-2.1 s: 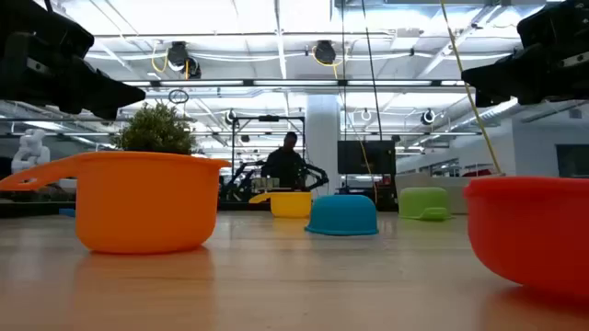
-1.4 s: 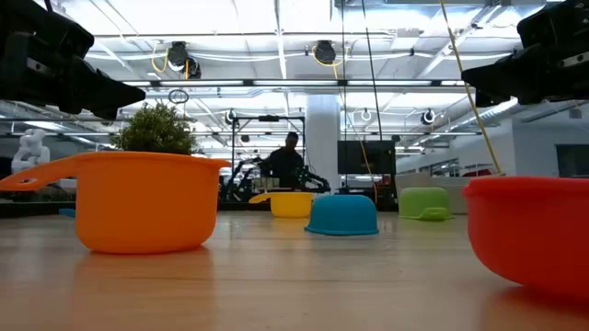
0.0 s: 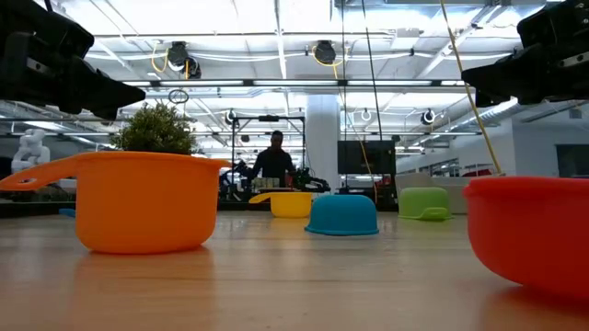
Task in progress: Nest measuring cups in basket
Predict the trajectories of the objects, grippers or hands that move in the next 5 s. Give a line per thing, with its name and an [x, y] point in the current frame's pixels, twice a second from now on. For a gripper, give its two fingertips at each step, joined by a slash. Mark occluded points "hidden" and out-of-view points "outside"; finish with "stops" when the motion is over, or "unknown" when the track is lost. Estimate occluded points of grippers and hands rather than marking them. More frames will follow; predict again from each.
robot's right gripper: [467, 85]/[467, 85] [467, 85]/[467, 85] [467, 85]/[467, 85] [467, 85]/[467, 85] [467, 85]/[467, 85] [467, 85]/[467, 85] [454, 76]/[454, 76] outside outside outside outside

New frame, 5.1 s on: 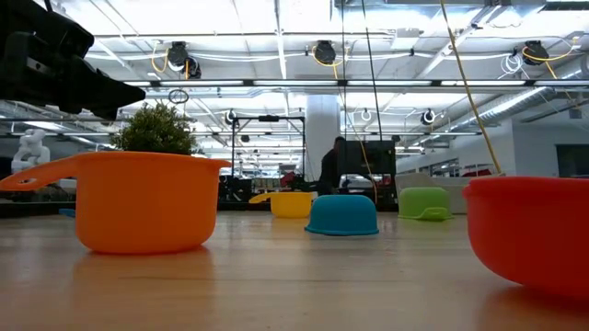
robot's left gripper: [144, 98]/[141, 96] [144, 97]/[141, 96] [149, 82]/[147, 80] [158, 44]/[157, 41] outside [215, 28]/[214, 24] [221, 49]/[220, 46] [221, 51]/[221, 48] stops
robot's right gripper: outside outside [363, 20]/[370, 30] [378, 73]/[387, 81] [404, 108]/[413, 115] [419, 127]/[429, 133] [448, 160]/[458, 165] [431, 168]/[435, 172] [438, 190]/[434, 189] [443, 203]/[433, 197] [439, 212]/[428, 204]

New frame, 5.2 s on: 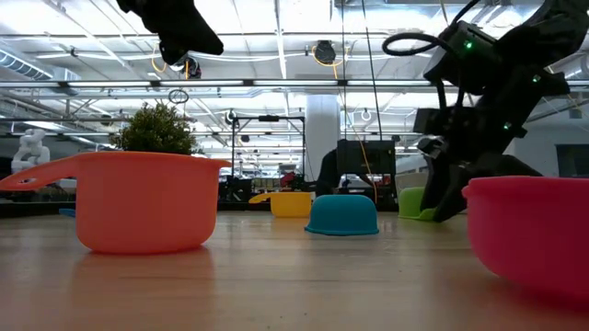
green measuring cup: [425, 204] [419, 204] [413, 204] [412, 197] [406, 183] [400, 159] [376, 110] [360, 70] [356, 63] [353, 66] [360, 51]
robot's left gripper: [221, 54]/[221, 51] [222, 55]/[222, 52] [222, 55]/[222, 52] [222, 55]/[222, 52] [227, 50]/[227, 46] [244, 25]/[244, 13] [306, 17]/outside [350, 16]/outside [361, 33]/[370, 4] [373, 32]/[379, 16] [377, 6]/[377, 5]
robot's right gripper: [433, 217]/[423, 209] [428, 214]/[422, 208] [423, 210]/[423, 210] [417, 183]/[417, 183] [409, 134]/[409, 134] [412, 98]/[412, 98] [387, 38]/[387, 38] [378, 0]/[378, 0] [376, 0]/[376, 0] [373, 7]/[373, 7] outside

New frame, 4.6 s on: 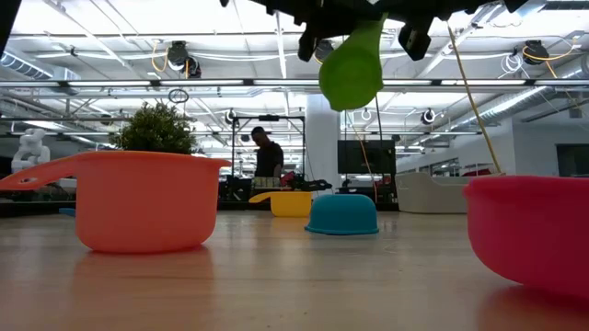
green measuring cup: [352, 67] [362, 47] [329, 3] hidden hidden hidden hidden hidden hidden hidden hidden
robot's left gripper: [375, 28]/[378, 20] [372, 2]/[372, 2] outside outside outside outside outside outside outside outside outside
robot's right gripper: [373, 8]/[373, 8] outside outside outside outside outside outside outside outside outside outside

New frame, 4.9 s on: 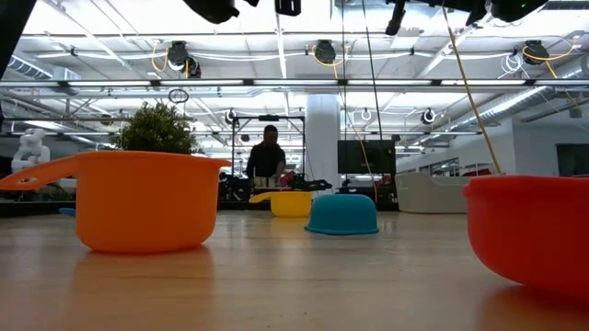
green measuring cup: hidden hidden [341, 3] [342, 5] [343, 6] [344, 6] [344, 2] [344, 1] [338, 2] [331, 3] [307, 21]
robot's left gripper: outside outside [279, 1]/outside [280, 6]/outside [296, 13]/outside [285, 8]/outside [288, 18]/outside [292, 0]/outside outside outside outside

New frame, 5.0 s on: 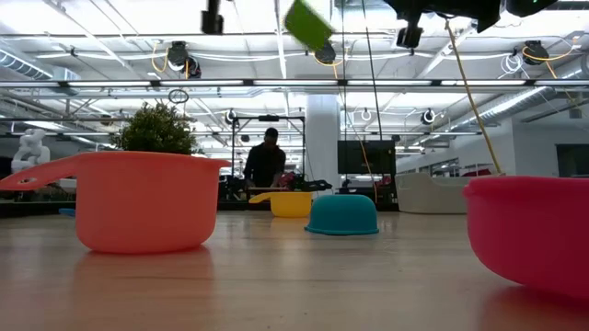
green measuring cup: [307, 21] [264, 9] [251, 1] [223, 1] [172, 36] [145, 78] [146, 106] [149, 135] [147, 161] [143, 186] [143, 186]
robot's left gripper: outside outside outside outside outside [71, 0]/outside [82, 28]/[82, 22] [77, 79]/[83, 57] [30, 137]/[52, 84] outside/[18, 131] outside/[18, 135]
robot's right gripper: outside outside/[368, 0] outside/[365, 17] outside/[376, 22] outside/[380, 13] outside/[379, 5] stops

